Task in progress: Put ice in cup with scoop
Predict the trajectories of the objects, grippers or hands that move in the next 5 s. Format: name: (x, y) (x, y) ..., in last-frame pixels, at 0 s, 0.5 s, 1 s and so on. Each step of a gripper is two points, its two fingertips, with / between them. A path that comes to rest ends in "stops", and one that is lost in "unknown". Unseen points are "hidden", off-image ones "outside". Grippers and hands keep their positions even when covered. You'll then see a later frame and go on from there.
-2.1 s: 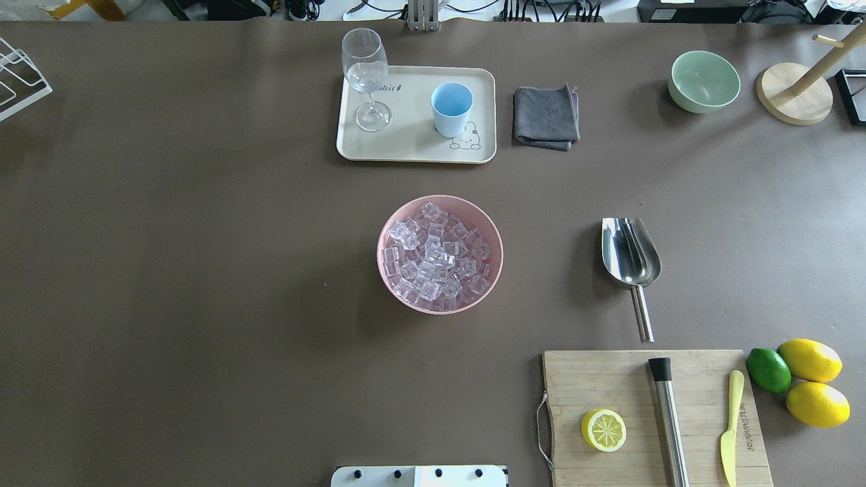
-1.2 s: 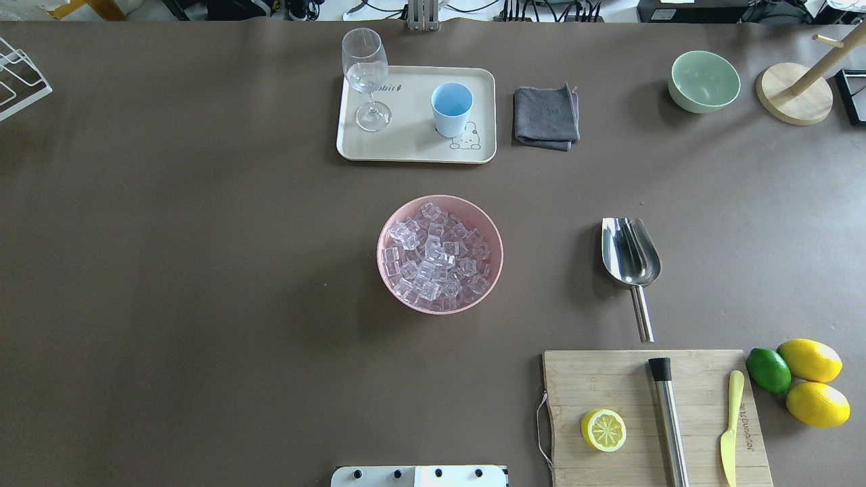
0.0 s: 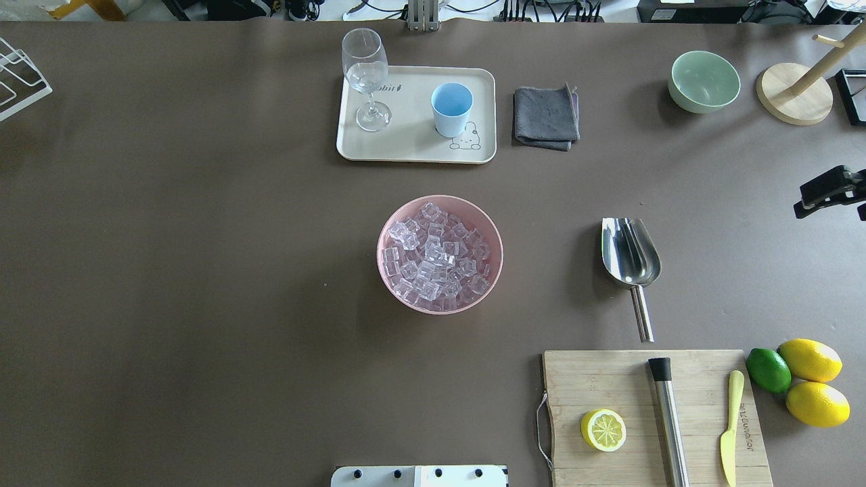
metal scoop: (633, 264) (633, 264) (633, 264) (633, 264) (633, 264) (633, 264) (633, 264) (634, 265) (636, 266) (647, 248) (666, 214)
robot's left gripper: outside outside outside outside outside (38, 257)/(83, 252) (106, 267)/(140, 275) (173, 269)/(197, 293) (236, 271)/(249, 312) (293, 275)/(296, 327) (339, 298)/(335, 353)
robot's right gripper: (801, 213)/(860, 214) (703, 253)/(761, 257) (641, 305)/(697, 305) (615, 328)/(668, 327) (613, 330)/(666, 329) (611, 328)/(664, 328) (614, 324)/(663, 324) (625, 325)/(649, 325) (630, 329)/(642, 329) (641, 315)/(653, 314) (695, 260)/(708, 257)

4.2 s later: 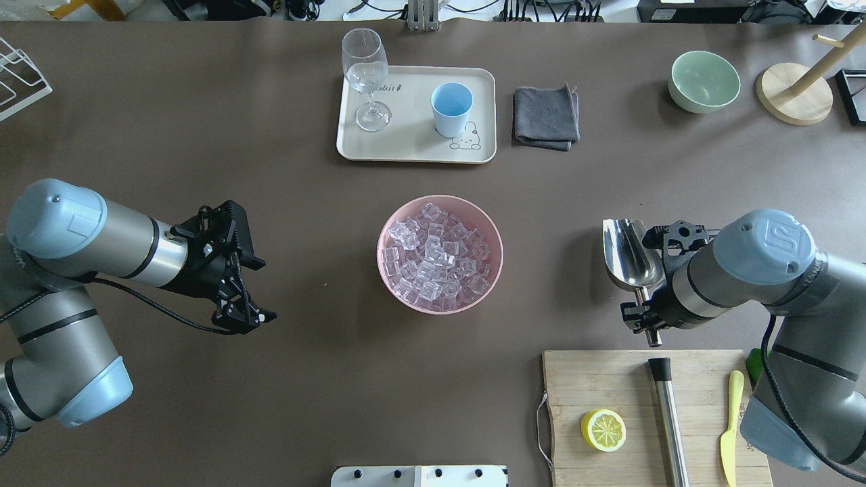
metal scoop: (637, 266) (656, 232) (674, 198) (689, 168) (664, 181) (605, 201) (554, 249) (519, 266) (492, 260) (476, 256) (471, 256)
robot's left gripper: (263, 268)/(272, 315) (320, 285)/(318, 339) (350, 296)/(345, 351) (350, 288)/(346, 341) (348, 275)/(345, 327) (346, 250)/(345, 300) (357, 243)/(356, 293) (367, 243)/(361, 293) (367, 243)/(360, 294) (366, 246)/(361, 297) (364, 251)/(364, 301)
robot's right gripper: (634, 329)/(646, 329) (656, 295)/(669, 294) (721, 238)/(734, 233) (725, 233)/(737, 226) (713, 237)/(724, 228) (668, 249)/(678, 238) (638, 294)/(647, 280) (605, 293)/(610, 278) (582, 279)/(586, 264) (561, 271)/(565, 257) (555, 278)/(559, 263)

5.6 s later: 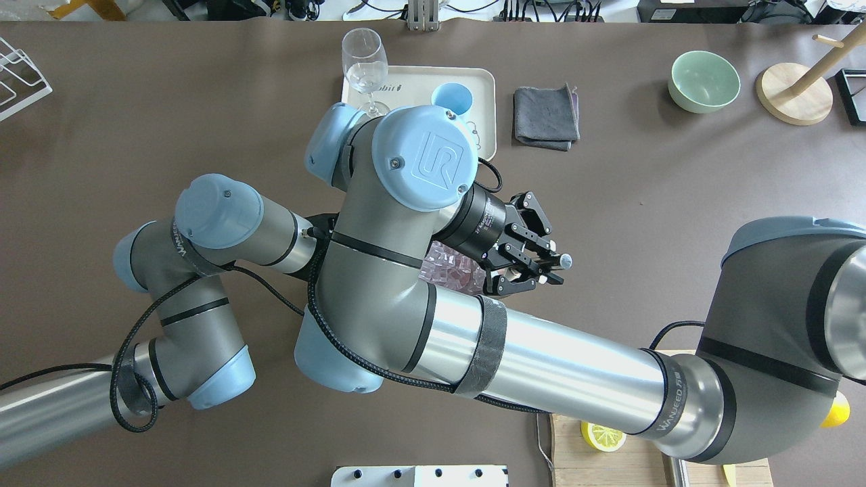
metal scoop: (465, 257) (465, 260) (465, 263) (469, 268) (473, 274) (471, 277) (471, 277) (468, 280) (464, 285) (462, 280) (463, 259)
heap of clear ice cubes: (436, 257) hidden hidden hidden (428, 260) (428, 263) (429, 265) (427, 268) (424, 272) (426, 266) (430, 250)
robot's right gripper: (559, 282)/(563, 268) (545, 283)/(549, 269) (536, 281)/(539, 268) (553, 286)/(556, 274) (556, 286)/(558, 274) (551, 287)/(553, 274) (550, 290)/(551, 277) (548, 294)/(550, 282) (540, 302)/(542, 290) (538, 301)/(540, 289) (544, 276)/(546, 264)

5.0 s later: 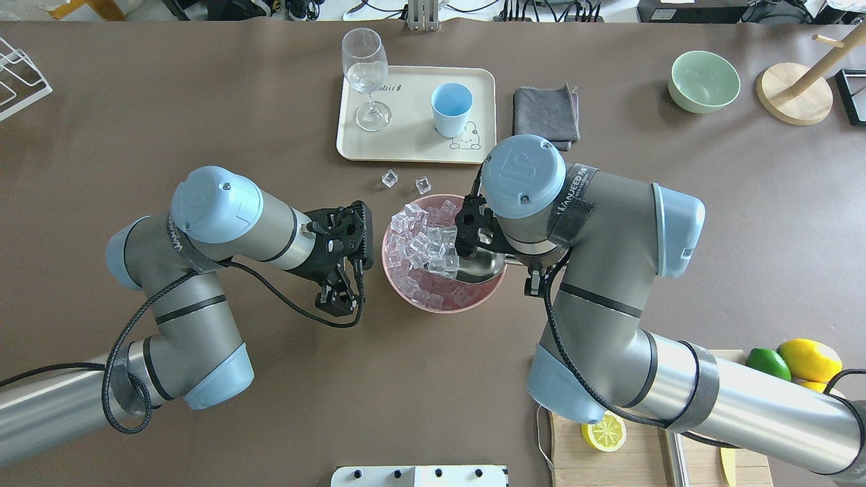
metal scoop: (463, 257) (459, 248) (458, 246) (459, 245) (461, 240) (465, 230) (474, 202) (493, 167) (524, 141) (541, 125) (533, 101)
heap of clear ice cubes: (430, 249) (429, 241) (430, 239) (434, 238) (442, 235) (450, 226) (460, 196) (480, 160) (515, 131) (533, 115) (525, 92)
robot's right gripper: (544, 275)/(546, 263) (539, 269)/(541, 258) (537, 270)/(539, 259) (536, 276)/(538, 264) (534, 276)/(535, 265) (529, 265)/(530, 254) (530, 248)/(532, 237) (536, 226)/(542, 217) (554, 209)/(563, 204) (565, 198)/(576, 193) (552, 166)/(563, 162)

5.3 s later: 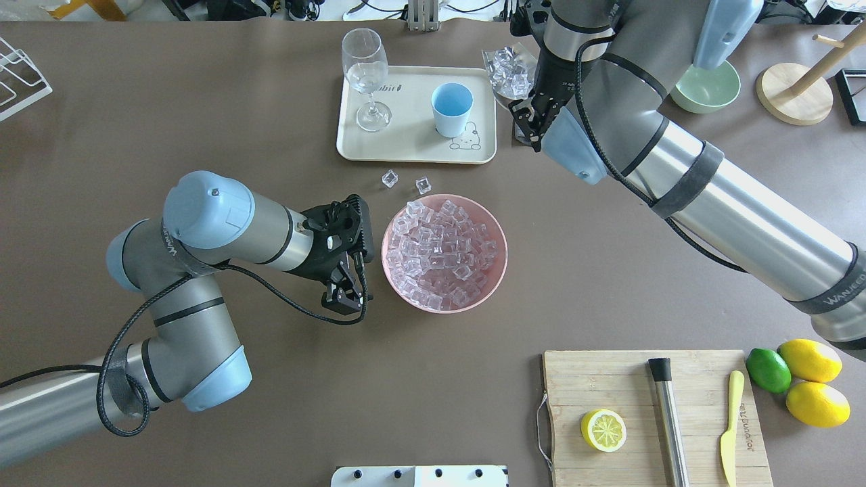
metal scoop: (518, 82) (513, 74) (508, 68) (504, 73) (501, 78) (501, 78) (501, 78) (501, 78) (501, 78) (505, 80) (548, 119)
robot's right gripper: (535, 149)/(546, 146) (537, 137)/(548, 132) (555, 138)/(565, 131) (544, 150)/(554, 142) (539, 155)/(549, 147) (541, 157)/(550, 149) (543, 158)/(553, 150) (541, 157)/(551, 149) (540, 155)/(550, 147) (541, 157)/(551, 149) (583, 185)/(593, 178)

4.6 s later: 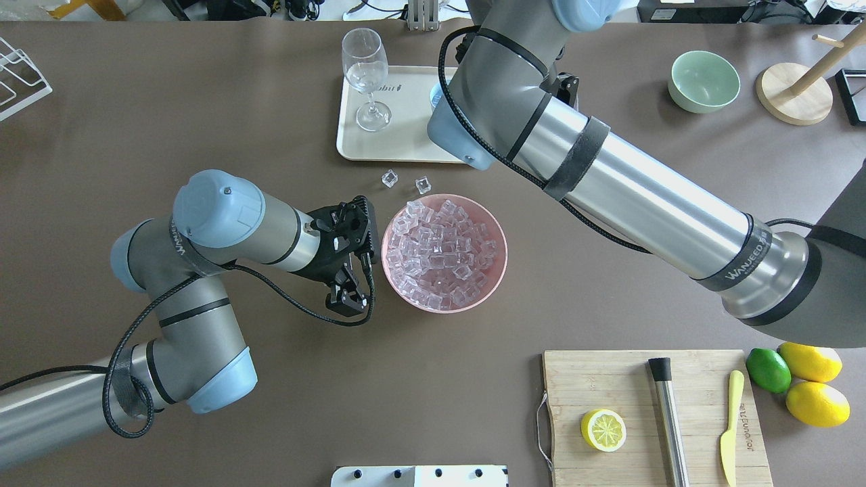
metal scoop: (506, 81) (563, 132) (603, 139) (634, 139) (641, 177) (633, 231) (633, 238) (632, 244) stops
robot's left gripper: (364, 249)/(370, 299) (364, 249)/(370, 299) (342, 248)/(350, 298) (261, 236)/(274, 286) (150, 210)/(173, 257) (4, 197)/(43, 236) outside outside outside outside outside
robot's right gripper: (545, 160)/(555, 152) (603, 197)/(613, 190) (635, 206)/(647, 200) (636, 209)/(650, 209) (637, 245)/(650, 246) (631, 295)/(644, 295) (633, 308)/(645, 308) (629, 311)/(641, 312) (628, 312)/(640, 313) (617, 311)/(649, 312) (607, 306)/(660, 307)

